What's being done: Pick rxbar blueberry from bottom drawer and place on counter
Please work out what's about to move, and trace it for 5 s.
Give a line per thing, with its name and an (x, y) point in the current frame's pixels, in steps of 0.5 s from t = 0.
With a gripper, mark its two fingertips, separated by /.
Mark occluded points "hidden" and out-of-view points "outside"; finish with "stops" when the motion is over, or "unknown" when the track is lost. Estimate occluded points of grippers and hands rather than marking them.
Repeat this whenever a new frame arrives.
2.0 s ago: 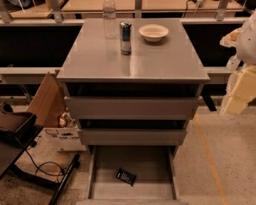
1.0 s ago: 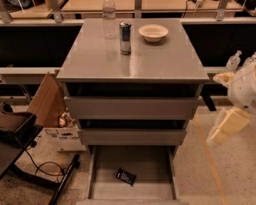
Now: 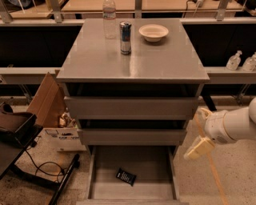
robot gripper: (185, 157)/(199, 110) (182, 162)/(197, 116) (175, 171)/(192, 130) (169, 175)/(190, 139) (163, 178)/(184, 147) (161, 181)/(181, 151) (154, 185)/(171, 156) (143, 187)/(157, 159) (134, 187)/(145, 159) (130, 188)/(139, 160) (127, 187)/(135, 162)

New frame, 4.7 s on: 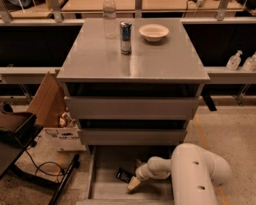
dark blue rxbar blueberry bar: (126, 177) (126, 177) (126, 177) (126, 177) (126, 177) (127, 178) (132, 181) (140, 187) (150, 189) (173, 178) (183, 172)
robot gripper: (128, 189)/(137, 161) (126, 187)/(134, 163) (124, 185)/(131, 166) (123, 183)/(128, 169) (123, 182)/(128, 170) (124, 182)/(128, 171) (130, 186)/(133, 173) (138, 193)/(139, 178) (148, 195)/(148, 180) (168, 185)/(170, 169) (176, 178)/(179, 162)

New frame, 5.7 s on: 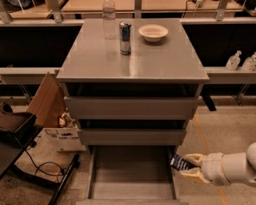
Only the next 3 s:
dark blue rxbar blueberry bar: (186, 167) (195, 136) (200, 100) (193, 68) (186, 49) (182, 39) (180, 39)
robot gripper: (180, 172)/(184, 157) (189, 141)/(194, 126) (194, 105)/(200, 90) (188, 73)/(193, 61) (181, 53)/(187, 42) (177, 43)/(183, 32) (176, 43)/(182, 32)

